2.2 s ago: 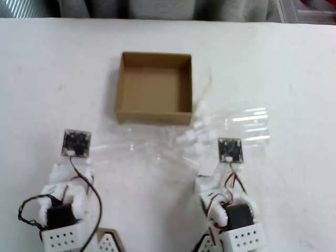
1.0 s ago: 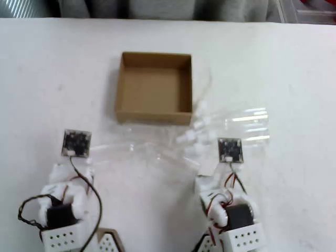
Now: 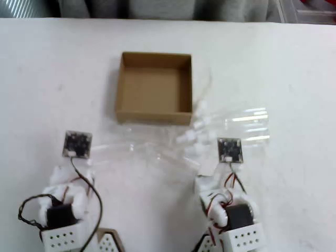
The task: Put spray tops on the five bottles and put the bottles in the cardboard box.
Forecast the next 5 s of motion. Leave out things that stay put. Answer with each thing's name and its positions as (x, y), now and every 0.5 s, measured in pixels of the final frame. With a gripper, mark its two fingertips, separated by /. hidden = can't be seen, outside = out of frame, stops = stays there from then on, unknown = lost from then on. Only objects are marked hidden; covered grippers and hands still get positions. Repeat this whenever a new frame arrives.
left gripper: (86, 167)/(79, 166) (85, 165)/(78, 164) (86, 163)/(80, 161) (90, 162)/(84, 157) (101, 156)/(94, 146) (114, 169)/(107, 146) (120, 165)/(113, 143) (126, 161)/(118, 140) (129, 161)/(120, 140) (128, 163)/(116, 141) (126, 164)/(115, 142)

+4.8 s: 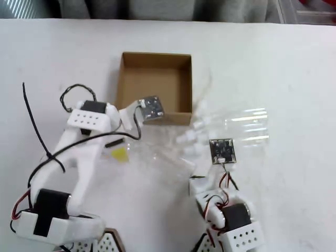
clear plastic bottle: (110, 152) (110, 153) (110, 153) (110, 154) (110, 157) (105, 160) (108, 163) (109, 160) (109, 159) stops
left gripper: (127, 162)/(114, 142) (124, 167)/(115, 144) (122, 173)/(116, 145) (121, 176)/(117, 146) (124, 168)/(116, 144) (124, 164)/(111, 146) (125, 171)/(109, 151) (127, 169)/(107, 147) (128, 159)/(107, 141) (130, 157)/(108, 139) (131, 159)/(110, 141)

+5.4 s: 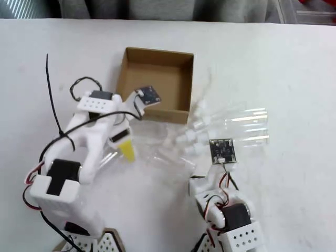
clear plastic bottle: (107, 157) (104, 157) (103, 158) (101, 158) stops
left gripper: (133, 161)/(112, 143) (128, 156)/(112, 143) (134, 164)/(112, 143) (130, 160)/(103, 140) (133, 160)/(103, 141) (133, 155)/(100, 137) (125, 154)/(92, 138) (129, 158)/(97, 142) (128, 160)/(99, 144) (127, 162)/(101, 147) (127, 162)/(102, 147)

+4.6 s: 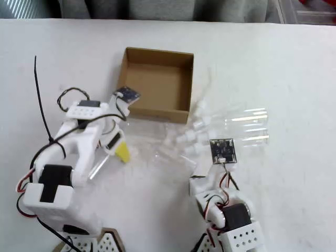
left gripper: (127, 162)/(102, 147) (127, 162)/(102, 147) (128, 155)/(102, 143) (122, 155)/(104, 144) (121, 155)/(104, 144) (121, 156)/(104, 144) (121, 156)/(103, 145) (120, 156)/(103, 145) stops
right gripper: (205, 172)/(212, 170) (205, 172)/(212, 170) (205, 172)/(212, 170) (205, 172)/(212, 170) (216, 168)/(222, 168) (232, 165)/(239, 164) (233, 150)/(240, 145) (231, 132)/(238, 122) (222, 119)/(231, 106) (213, 109)/(223, 95) (210, 109)/(218, 98)

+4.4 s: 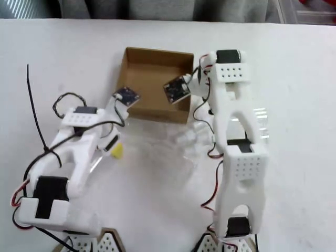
right gripper: (214, 109)/(224, 95) (210, 109)/(219, 97) (207, 109)/(213, 99) (211, 103)/(215, 97) (251, 89)/(256, 86) (307, 107)/(312, 105) (323, 140)/(330, 139) (308, 156)/(313, 157) (309, 155)/(315, 156) (303, 159)/(308, 159) (301, 160)/(306, 159)

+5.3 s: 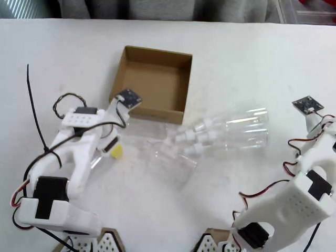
white spray top with tube: hidden hidden hidden hidden hidden hidden (197, 92) (192, 91) (184, 88) (176, 88) (168, 95)
left gripper: (119, 159)/(102, 147) (119, 159)/(102, 147) (119, 159)/(102, 147) (119, 159)/(102, 147) (119, 159)/(102, 147) (119, 159)/(102, 147) (119, 159)/(102, 148) (115, 154)/(97, 142) (108, 144)/(89, 132) (104, 132)/(83, 120) (103, 119)/(78, 111)
right gripper: (299, 161)/(304, 159) (298, 162)/(303, 159) (296, 162)/(301, 160) (294, 161)/(300, 159) (289, 151)/(295, 152) (246, 129)/(253, 129) (208, 100)/(215, 100) (192, 83)/(199, 85) (184, 78)/(192, 81) (176, 75)/(184, 80) (165, 83)/(174, 88)

